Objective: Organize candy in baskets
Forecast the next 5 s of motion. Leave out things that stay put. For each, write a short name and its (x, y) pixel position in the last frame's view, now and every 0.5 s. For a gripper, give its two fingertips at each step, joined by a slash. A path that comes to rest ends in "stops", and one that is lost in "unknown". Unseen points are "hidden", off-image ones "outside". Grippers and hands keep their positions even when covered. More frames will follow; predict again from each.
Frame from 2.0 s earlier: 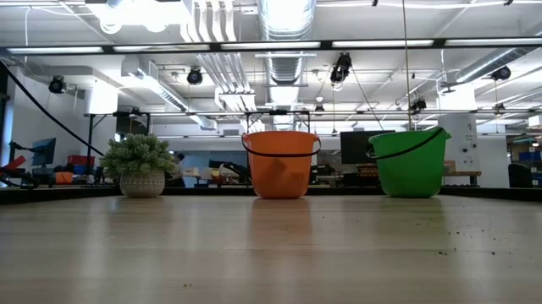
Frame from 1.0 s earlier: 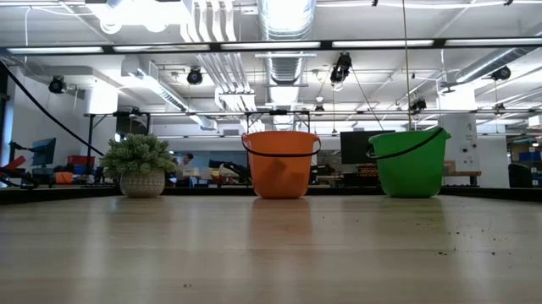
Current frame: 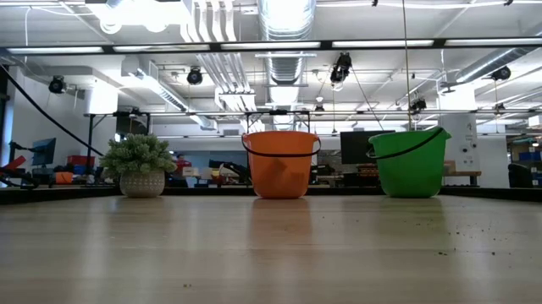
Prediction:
robot's left gripper: outside outside outside outside (125, 48)/(122, 36) (133, 72)/(127, 59) (129, 79)/(119, 65) (128, 78)/(115, 62) (130, 83)/(117, 67) stops

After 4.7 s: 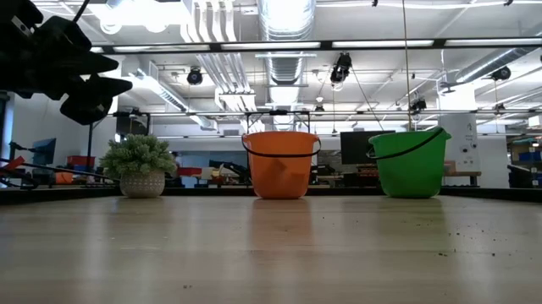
robot's left gripper: (130, 87)/(118, 70) (130, 87)/(118, 70) (130, 88)/(118, 71) (130, 100)/(118, 84) (130, 105)/(117, 91) (130, 106)/(117, 94) (130, 116)/(116, 107) (129, 140)/(117, 133) (136, 91)/(124, 81) (124, 78)/(111, 66) (124, 81)/(111, 68)

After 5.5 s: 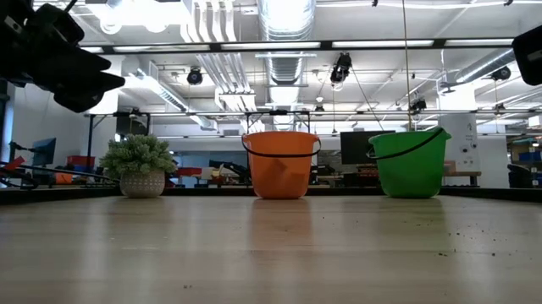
robot's left gripper: (123, 82)/(111, 69) (120, 96)/(109, 81) stops

